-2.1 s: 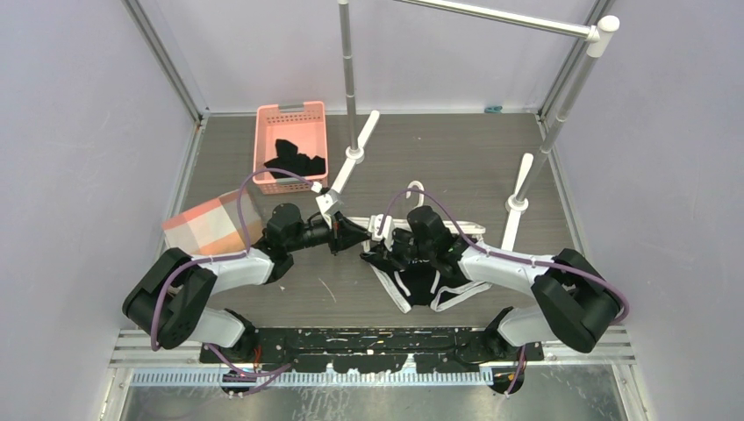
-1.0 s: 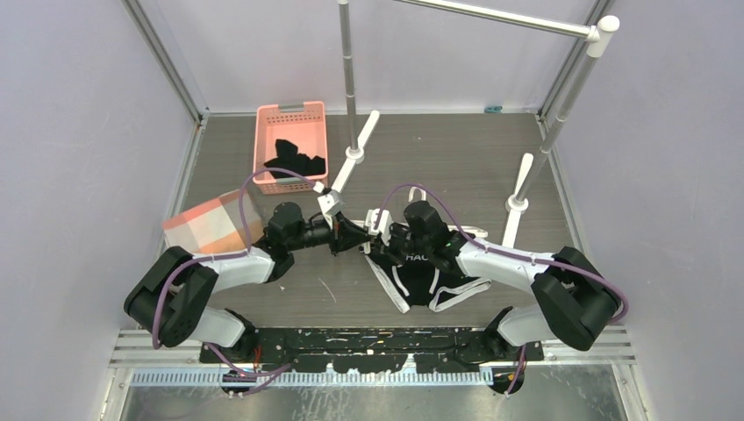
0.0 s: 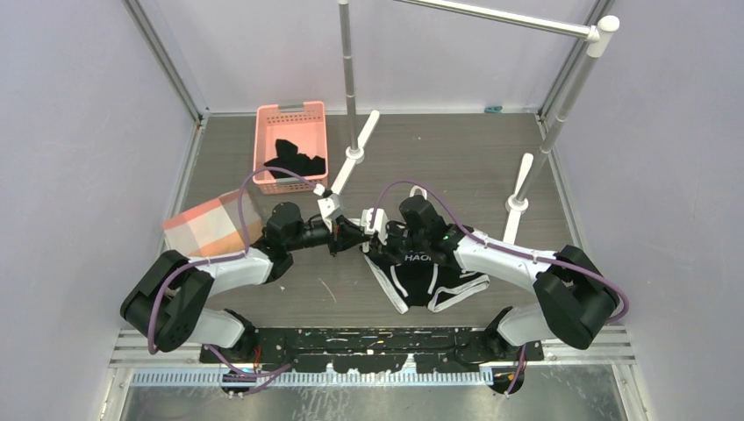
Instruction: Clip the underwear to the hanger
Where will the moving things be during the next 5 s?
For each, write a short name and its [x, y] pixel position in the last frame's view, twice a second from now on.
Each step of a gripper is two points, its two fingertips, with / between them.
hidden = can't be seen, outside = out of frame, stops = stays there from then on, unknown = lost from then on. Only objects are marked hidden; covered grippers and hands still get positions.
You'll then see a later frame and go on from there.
robot's left gripper: [369, 234]/[369, 235] [369, 236]/[370, 237] [370, 237]/[370, 238] [370, 238]/[370, 239] [371, 240]/[371, 241] [371, 240]/[371, 242] [371, 235]/[373, 247] [365, 230]/[370, 246] [350, 218]/[361, 235] [360, 208]/[370, 226] [357, 214]/[366, 231]
robot's right gripper: [371, 253]/[372, 253] [371, 251]/[371, 250] [372, 254]/[372, 254] [372, 256]/[372, 256] [373, 253]/[373, 252] [371, 256]/[372, 255] [373, 251]/[374, 249] [374, 248]/[375, 243] [381, 243]/[386, 232] [421, 231]/[442, 219] [428, 216]/[447, 213]

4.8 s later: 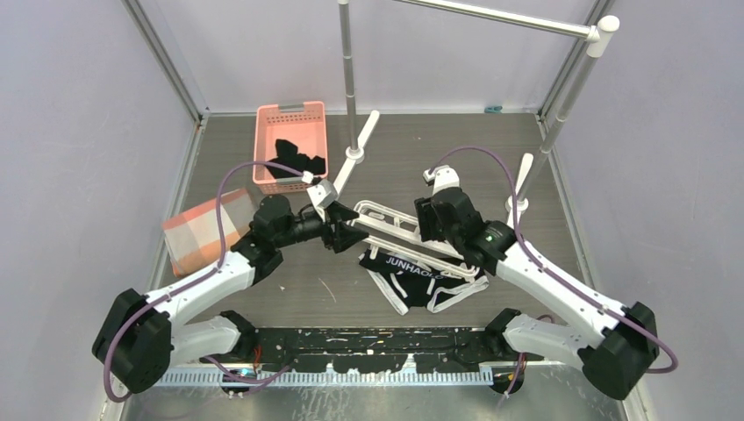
white clip hanger: [417, 238] [421, 229] [425, 220] [430, 203] [435, 187] [436, 186] [435, 196] [427, 208] [412, 223] [399, 236] [399, 236]
black underwear with white trim: [422, 279] [424, 277] [425, 274] [430, 260] [435, 241] [438, 237] [439, 246] [438, 251] [435, 252] stops
robot's left gripper: [360, 216]/[369, 232] [350, 211]/[360, 231] [343, 213]/[356, 233] [337, 207]/[353, 228] [340, 190]/[355, 217] [386, 177]/[405, 207] [394, 174]/[415, 209] [332, 193]/[360, 227] [293, 221]/[324, 245] [284, 226]/[316, 248] [284, 228]/[317, 249]
robot's right gripper: [424, 222]/[445, 216] [419, 211]/[431, 210] [430, 201]/[433, 201] [442, 174]/[445, 173] [451, 152]/[454, 151] [456, 149]/[459, 149] [445, 157]/[448, 156] [430, 186]/[432, 184] [398, 209]/[403, 204] [395, 192]/[408, 182] [412, 233]/[430, 223]

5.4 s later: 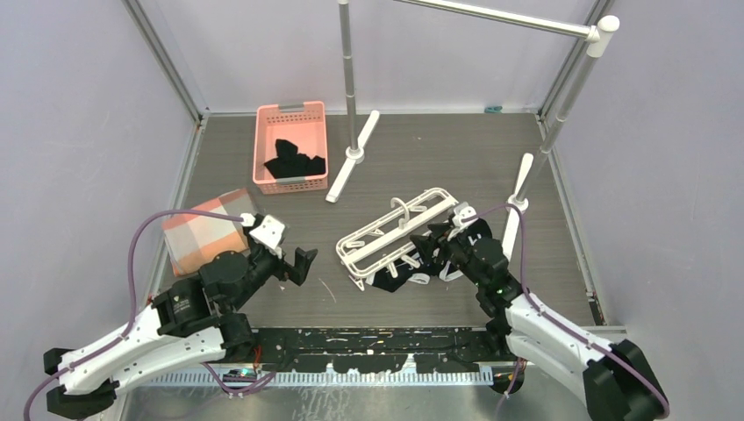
white clip hanger: [399, 236] [399, 236] [399, 236] [400, 235] [402, 233] [419, 215] [448, 172] [455, 103] [461, 77] [467, 51] [468, 48]
black underwear with white trim: [432, 254] [432, 254] [432, 254] [432, 254] [432, 254] [434, 249] [448, 229] [456, 182] [459, 156] [462, 129] [461, 121]
robot's right gripper: [411, 235]/[428, 225] [403, 235]/[419, 225] [398, 225]/[408, 219] [398, 225]/[404, 220] [400, 222]/[404, 220] [418, 204]/[422, 202] [449, 163]/[454, 162] [455, 90]/[462, 90] [461, 32]/[468, 32] [470, 20]/[477, 21] [470, 36]/[476, 37]

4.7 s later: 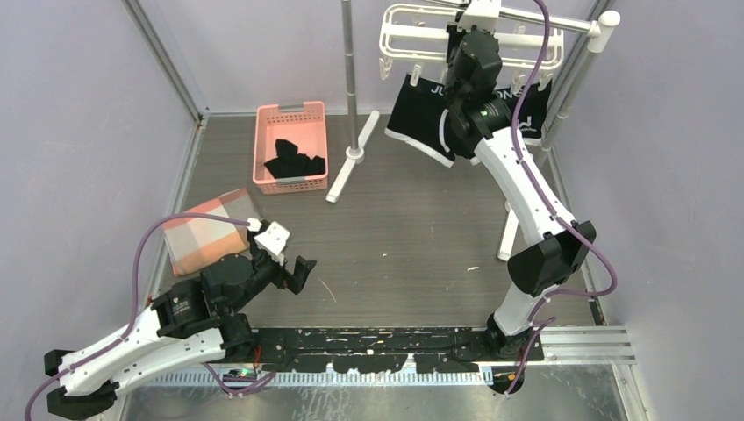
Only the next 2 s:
white clip hanger: [470, 41] [466, 53] [457, 54] stops
black underwear with white trim: [463, 119] [460, 122] [445, 135] stops
robot's left gripper: [287, 237]/[317, 259] [287, 238]/[317, 262] [281, 239]/[313, 260] [270, 243]/[304, 261] [259, 242]/[294, 257]
robot's right gripper: [471, 26]/[477, 27] [461, 38]/[486, 41] [469, 60]/[512, 59] [494, 168]/[536, 165] [493, 221]/[532, 221]

